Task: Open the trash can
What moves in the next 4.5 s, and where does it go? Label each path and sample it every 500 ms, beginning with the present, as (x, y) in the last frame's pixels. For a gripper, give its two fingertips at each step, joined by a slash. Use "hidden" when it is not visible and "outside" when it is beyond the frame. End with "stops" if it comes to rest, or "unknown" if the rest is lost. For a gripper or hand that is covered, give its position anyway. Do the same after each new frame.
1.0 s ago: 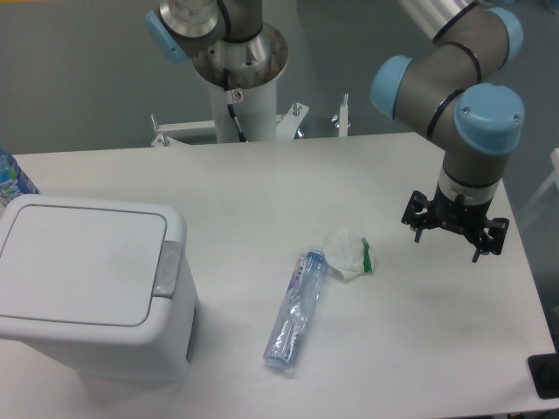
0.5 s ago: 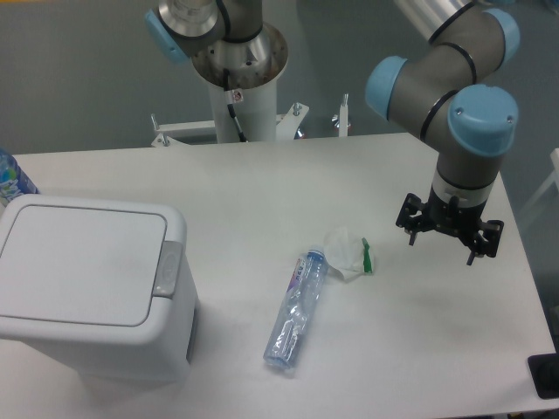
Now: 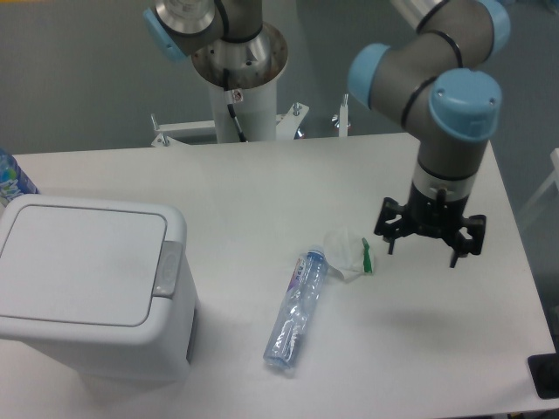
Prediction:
white trash can lid: (79, 264) (79, 264) (79, 264) (79, 264) (49, 248) (12, 228) (12, 232) stops
gripper: (452, 263)/(396, 251) (376, 269)/(315, 263) (301, 273)/(236, 260) (250, 284)/(183, 269) (243, 291)/(178, 275) (243, 293)/(179, 277) (280, 302)/(214, 289) (393, 290)/(330, 286) (439, 275)/(380, 270) (459, 265)/(403, 252)

